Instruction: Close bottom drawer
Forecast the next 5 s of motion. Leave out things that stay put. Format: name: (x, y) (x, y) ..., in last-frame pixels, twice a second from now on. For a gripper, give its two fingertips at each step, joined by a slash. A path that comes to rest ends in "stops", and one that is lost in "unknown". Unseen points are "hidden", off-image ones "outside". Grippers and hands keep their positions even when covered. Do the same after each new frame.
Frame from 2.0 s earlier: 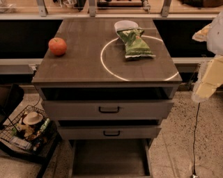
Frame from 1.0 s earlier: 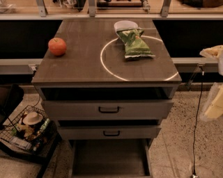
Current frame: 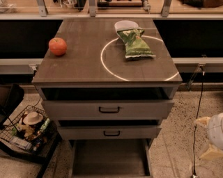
robot gripper: (195, 122)/(200, 158) (192, 141)/(194, 158) (193, 149)/(195, 163) (193, 149)/(195, 164) (194, 143)/(198, 170) (196, 137)/(199, 175) (195, 144)/(198, 170) (189, 165)/(192, 173) outside outside outside

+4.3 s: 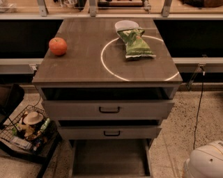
robot gripper: outside outside outside (203, 160)/(201, 172) (195, 167)/(193, 175) (190, 171)/(188, 177) outside outside outside outside outside

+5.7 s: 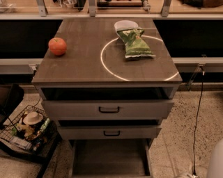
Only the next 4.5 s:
grey drawer with black handle: (110, 160) (110, 160) (110, 160) (110, 160) (110, 159) (110, 158) (111, 156) (110, 152) (110, 150) (110, 149)
robot gripper: outside outside outside outside outside outside (132, 172)/(130, 177) (129, 169)/(128, 174) (125, 164)/(124, 169) (122, 161)/(122, 166)

